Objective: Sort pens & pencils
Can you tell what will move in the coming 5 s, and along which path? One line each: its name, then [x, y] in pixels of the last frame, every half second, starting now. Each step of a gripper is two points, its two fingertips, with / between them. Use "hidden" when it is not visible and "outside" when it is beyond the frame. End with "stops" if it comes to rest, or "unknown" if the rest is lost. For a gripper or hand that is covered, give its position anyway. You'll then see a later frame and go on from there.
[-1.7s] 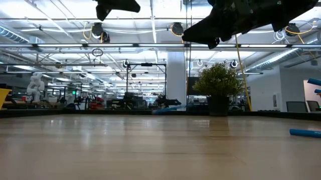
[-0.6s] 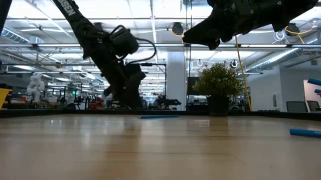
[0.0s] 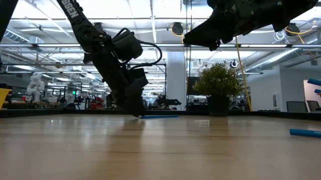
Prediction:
blue pencil: [159, 116] [159, 116] [160, 116] [159, 116] [161, 101] [150, 81] [137, 73] [124, 85] stops
robot's left gripper: [137, 114]/[143, 113] [137, 117]/[142, 117] [139, 117]/[139, 117] [137, 115]/[137, 115] [138, 99]/[138, 99] [129, 68]/[129, 68] [119, 48]/[119, 48] [117, 46]/[117, 46] stops
robot's right gripper: [186, 37]/[185, 41] [186, 37]/[185, 41] [186, 37]/[185, 41] [187, 38]/[186, 42] [187, 38]/[186, 42] [188, 41]/[187, 45] [186, 36]/[185, 40] [184, 42]/[183, 46] [181, 43]/[180, 46] [159, 63]/[161, 67] [127, 77]/[134, 80]

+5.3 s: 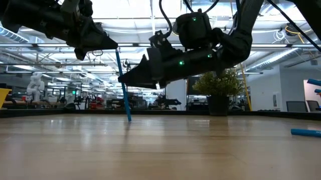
blue pencil: [123, 85] [123, 85] [122, 86] [123, 86] [146, 67] [212, 41] [290, 3] [314, 49] hidden hidden hidden
robot's left gripper: [117, 46]/[117, 46] [117, 46]/[117, 46] [117, 46]/[117, 46] [116, 46]/[117, 41] [105, 38]/[104, 28] [105, 39]/[104, 30] stops
robot's right gripper: [125, 80]/[131, 84] [125, 86]/[128, 88] [124, 90]/[125, 90] [125, 91]/[125, 91] [147, 75]/[147, 75] [208, 43]/[208, 44] [300, 9]/[300, 10] outside outside outside outside

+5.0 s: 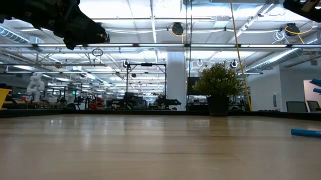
blue pencil: [307, 133] [307, 133] [307, 133] [307, 133] [298, 133] [285, 134] [271, 134] [254, 122] [253, 85] [258, 62] [275, 71]
blue pencil: [316, 82] [316, 82] [317, 82] [317, 82] [315, 82] [312, 82] [306, 83] [279, 91] stops
orange plastic basket: hidden hidden hidden hidden hidden hidden [316, 105] [300, 110] stops
robot's right gripper: outside outside outside outside outside outside outside outside outside [297, 43]/[297, 43] outside

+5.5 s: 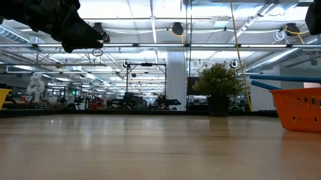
blue pencil: [291, 79] [283, 87] [280, 91] stops
robot's left gripper: [103, 45]/[102, 37] [103, 45]/[102, 37] [104, 44]/[104, 36] [107, 7]/[107, 4] [94, 32]/[94, 32] [92, 63]/[92, 63] [85, 68]/[85, 68] [83, 55]/[83, 55] [84, 69]/[83, 69] [82, 55]/[81, 54] [77, 42]/[76, 41]
robot's right gripper: outside outside outside/[314, 50] [220, 25]/[221, 26] [234, 36]/[234, 36] [242, 42]/[242, 42] [253, 56]/[253, 56] [269, 39]/[269, 39] [268, 30]/[268, 30] [268, 28]/[268, 28] [259, 44]/[259, 44]

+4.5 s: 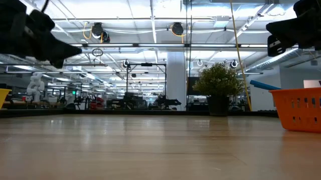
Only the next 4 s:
robot's left gripper: [82, 55]/[81, 54] [77, 42]/[76, 41] [71, 38]/[69, 37] [75, 41]/[74, 40] [75, 38]/[74, 37] stops
robot's right gripper: [268, 28]/[268, 28] [259, 44]/[259, 44] [256, 46]/[256, 46] stops

